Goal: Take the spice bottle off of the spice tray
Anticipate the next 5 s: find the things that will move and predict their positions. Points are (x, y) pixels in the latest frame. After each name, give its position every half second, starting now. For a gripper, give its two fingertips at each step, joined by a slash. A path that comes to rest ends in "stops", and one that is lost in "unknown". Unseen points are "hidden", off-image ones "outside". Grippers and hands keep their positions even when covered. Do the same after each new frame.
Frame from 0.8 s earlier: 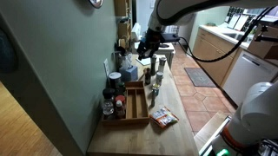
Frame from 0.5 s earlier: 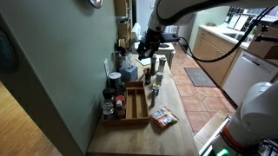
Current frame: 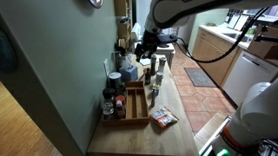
spice bottle with green cap: (122, 90) (122, 90) (122, 90) (122, 90) (122, 90) (122, 90) (122, 90) (122, 90) (122, 90) (122, 89) (123, 85)
gripper: (148, 59)/(138, 62) (139, 67)/(128, 72) (136, 69)/(125, 75) (136, 72)/(125, 77) (132, 78)/(120, 83) (128, 80)/(115, 84) (128, 81)/(116, 84) (126, 83)/(116, 86) (126, 84)/(118, 86) (125, 85)/(119, 87) (125, 82)/(119, 84)

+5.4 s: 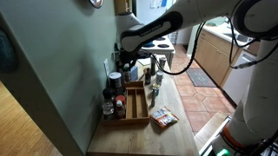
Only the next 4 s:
spice bottle with green cap: (127, 75) (138, 63) (147, 67) (148, 74) (148, 79) (148, 84) stops
gripper: (129, 71)/(124, 72) (141, 58)/(136, 59) (151, 62)/(145, 63) (151, 70)/(145, 70) (151, 77)/(146, 77) (152, 81)/(146, 81) (153, 81)/(144, 80) (155, 77)/(144, 78) (160, 69)/(150, 73)

